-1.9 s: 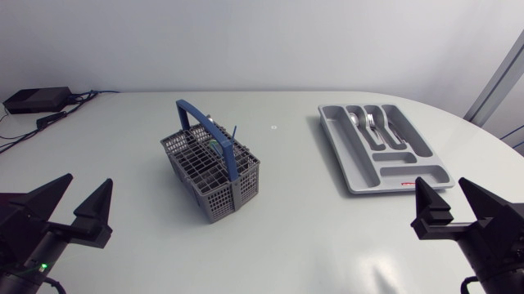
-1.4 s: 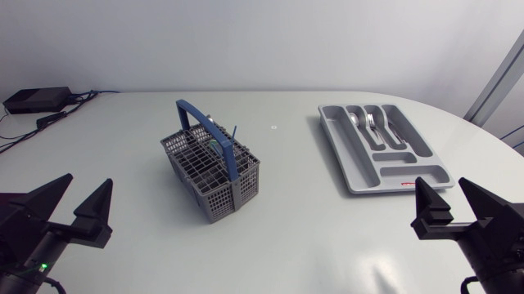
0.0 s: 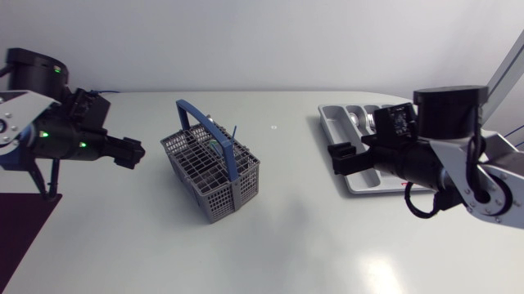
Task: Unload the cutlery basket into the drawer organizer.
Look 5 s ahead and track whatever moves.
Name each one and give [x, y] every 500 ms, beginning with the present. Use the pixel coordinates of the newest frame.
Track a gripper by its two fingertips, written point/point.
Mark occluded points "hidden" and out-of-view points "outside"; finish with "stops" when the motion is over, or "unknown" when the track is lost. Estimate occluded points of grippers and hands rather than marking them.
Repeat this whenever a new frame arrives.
grey cutlery basket with blue handle: [211, 167] [211, 167] [211, 167] [216, 167] [221, 167] [225, 167] [225, 167] [225, 167] [227, 168] [228, 170] [230, 171]
small metal teaspoon: [211, 134] [211, 134] [211, 134] [224, 136] [236, 138] [249, 140] [249, 140] [249, 140] [255, 145] [261, 149] [267, 154]
small metal utensil: [206, 139] [206, 139] [206, 139] [217, 140] [228, 141] [239, 142] [239, 142] [239, 142] [246, 146] [254, 149] [261, 153]
robot's left gripper: [116, 150]/[149, 160] [148, 163]/[164, 169] [157, 166]/[165, 169] [167, 161]/[174, 163] [201, 135]/[207, 137] [196, 129]/[202, 132] [171, 155]/[178, 160] [180, 202]/[184, 212] [197, 226]/[200, 238] [192, 203]/[196, 213] [184, 191]/[188, 199]
robot's right gripper: [327, 149]/[362, 141] [299, 155]/[312, 148] [273, 157]/[274, 157] [258, 162]/[258, 162] [258, 181]/[258, 181] [272, 169]/[272, 169] [280, 144]/[280, 144] [267, 125]/[267, 125] [260, 122]/[260, 122] [258, 133]/[258, 133] [270, 149]/[270, 149]

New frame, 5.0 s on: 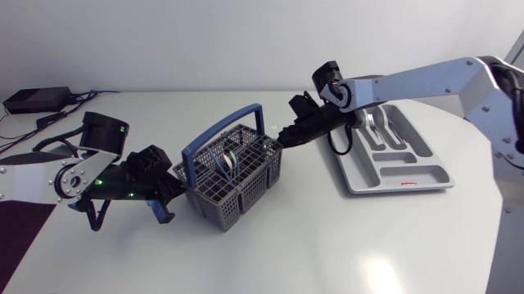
small metal teaspoon: [267, 154] [272, 168] [275, 175] [273, 173] [271, 174] [271, 174] [271, 174] hidden hidden hidden hidden
small metal utensil: [261, 153] [268, 166] [272, 173] [271, 173] [269, 176] [269, 176] [269, 176] hidden hidden hidden hidden
robot's left gripper: [184, 191]/[188, 199] [186, 179]/[191, 186] [191, 168]/[196, 175] [190, 164]/[195, 171] [182, 160]/[189, 169] [161, 149]/[178, 170] [192, 149]/[208, 184] [259, 142]/[262, 184] [282, 151]/[276, 186] [282, 159]/[276, 177] [278, 164]/[273, 176]
robot's right gripper: [270, 149]/[270, 149] [280, 168]/[280, 168] [285, 170]/[285, 170] [282, 169]/[282, 169] [285, 174]/[287, 174] [297, 174]/[316, 159] [311, 187]/[332, 166] [323, 210]/[344, 184] [327, 214]/[348, 187] [329, 221]/[350, 194] [329, 224]/[350, 196]

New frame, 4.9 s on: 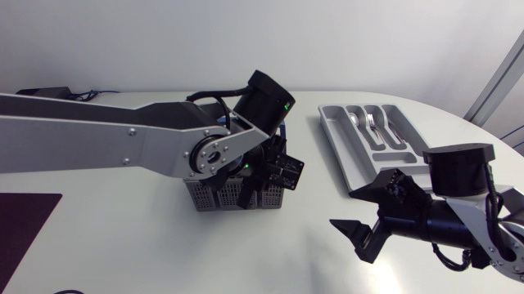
small metal teaspoon: hidden hidden hidden hidden [268, 160] [280, 148] [303, 144] [332, 154] [341, 163] [345, 168] [347, 170]
robot's left gripper: [278, 163]/[272, 177] [274, 167]/[272, 173] [274, 167]/[273, 170] [278, 157]/[277, 160] [275, 145]/[274, 148] [269, 129]/[268, 132] [289, 114]/[290, 118] [310, 136]/[313, 139] [315, 140]/[318, 143] [320, 146]/[322, 149] [321, 151]/[323, 154]
robot's right gripper: [329, 224]/[350, 196] [328, 223]/[350, 195] [329, 222]/[350, 194] [329, 223]/[350, 195] [329, 225]/[350, 196] [331, 216]/[355, 186] [341, 188]/[377, 156] [331, 170]/[361, 144] [325, 168]/[344, 150] [326, 166]/[336, 155] [331, 162]/[333, 161]

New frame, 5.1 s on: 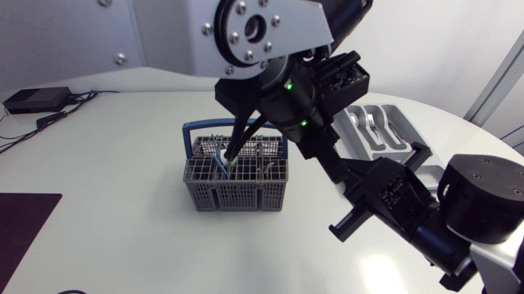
small metal teaspoon: [347, 170] [346, 177] [382, 185] [400, 174] [415, 164] [408, 174] [403, 182] stops
robot's left gripper: [320, 152]/[322, 155] [301, 115]/[322, 142] [262, 102]/[287, 134] [258, 133]/[279, 167] [259, 138]/[279, 171] [257, 140]/[276, 173] [256, 140]/[276, 173] [255, 148]/[275, 180] [253, 156]/[272, 187] [259, 162]/[272, 183] [263, 170]/[269, 180]
robot's right gripper: [331, 163]/[332, 162] [330, 174]/[330, 174] [364, 182]/[365, 182] [388, 173]/[388, 173] [404, 164]/[404, 163] [403, 176]/[403, 176] [400, 186]/[397, 174] [410, 160]/[414, 129] [403, 187]/[413, 151] [397, 208]/[410, 167] [396, 216]/[409, 174]

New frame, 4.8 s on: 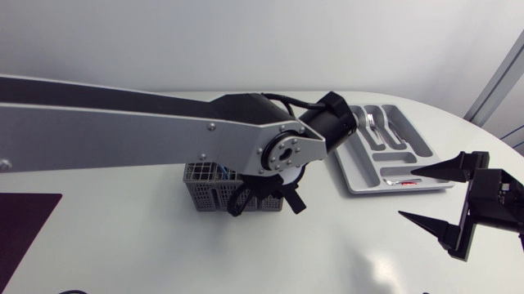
robot's left gripper: [261, 167]/[270, 181] [263, 170]/[268, 177] [265, 169]/[268, 174] [264, 157]/[267, 162] [258, 159]/[271, 178] [260, 158]/[275, 180] [261, 167]/[268, 177] [264, 170]/[267, 174] [267, 165]/[270, 169] [264, 149]/[267, 153] [252, 123]/[255, 128]
robot's right gripper: [396, 215]/[409, 173] [395, 219]/[409, 177] [393, 224]/[407, 183] [389, 223]/[406, 180] [385, 232]/[403, 188] [386, 231]/[403, 187] [385, 231]/[403, 186] [385, 231]/[403, 186] [385, 231]/[402, 186] [382, 231]/[400, 186] [379, 215]/[402, 174]

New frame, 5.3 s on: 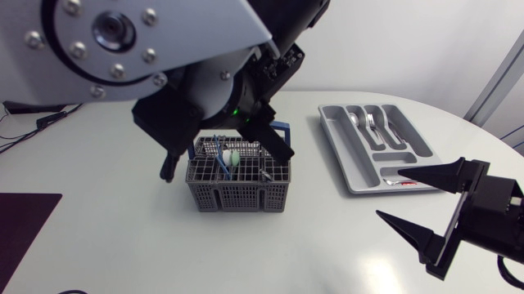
robot's left gripper: [249, 115]/[253, 119] [258, 147]/[261, 179] [261, 165]/[250, 197] [268, 162]/[252, 191] [269, 165]/[254, 189] [269, 167]/[257, 185] [268, 174]/[260, 186] [266, 178]/[263, 183] [267, 177]/[266, 179] [264, 158]/[263, 160] [263, 131]/[262, 134]
robot's right gripper: [373, 213]/[396, 172] [368, 222]/[390, 181] [365, 227]/[386, 185] [363, 223]/[383, 183] [362, 220]/[381, 181] [362, 220]/[381, 181] [362, 220]/[381, 181] [362, 220]/[381, 181] [363, 221]/[382, 181] [365, 223]/[385, 182] [370, 219]/[394, 178]

